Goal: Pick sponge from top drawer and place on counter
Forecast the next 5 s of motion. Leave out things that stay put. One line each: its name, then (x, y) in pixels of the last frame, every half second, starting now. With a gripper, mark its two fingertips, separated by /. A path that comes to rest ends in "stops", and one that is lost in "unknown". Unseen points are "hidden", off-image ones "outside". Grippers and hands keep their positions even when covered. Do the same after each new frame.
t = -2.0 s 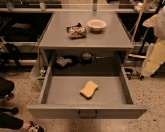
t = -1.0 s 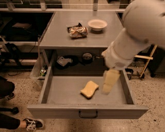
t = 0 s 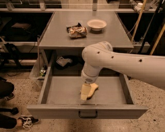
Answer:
robot gripper: (83, 102)/(87, 82) (82, 94)/(86, 76) (82, 90)/(88, 73) (85, 90)/(90, 73) (90, 92)/(94, 75) (91, 97)/(96, 79) (92, 99)/(97, 81) (88, 102)/(93, 84) (87, 104)/(91, 85) (87, 102)/(91, 85) (87, 100)/(90, 86)

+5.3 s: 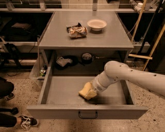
yellow sponge: (88, 90) (91, 75) (97, 51) (100, 39) (100, 29) (96, 33) (99, 36) (99, 34) (100, 34) (100, 35) (100, 36)
robot gripper: (87, 98)/(90, 87) (90, 84)/(93, 72) (95, 61)/(97, 49) (97, 48)/(99, 36) (97, 38)/(99, 26) (92, 40)/(95, 30) (95, 43)/(97, 33) (95, 41)/(98, 32) (95, 40)/(98, 31) (94, 42)/(98, 31) (92, 44)/(100, 30)

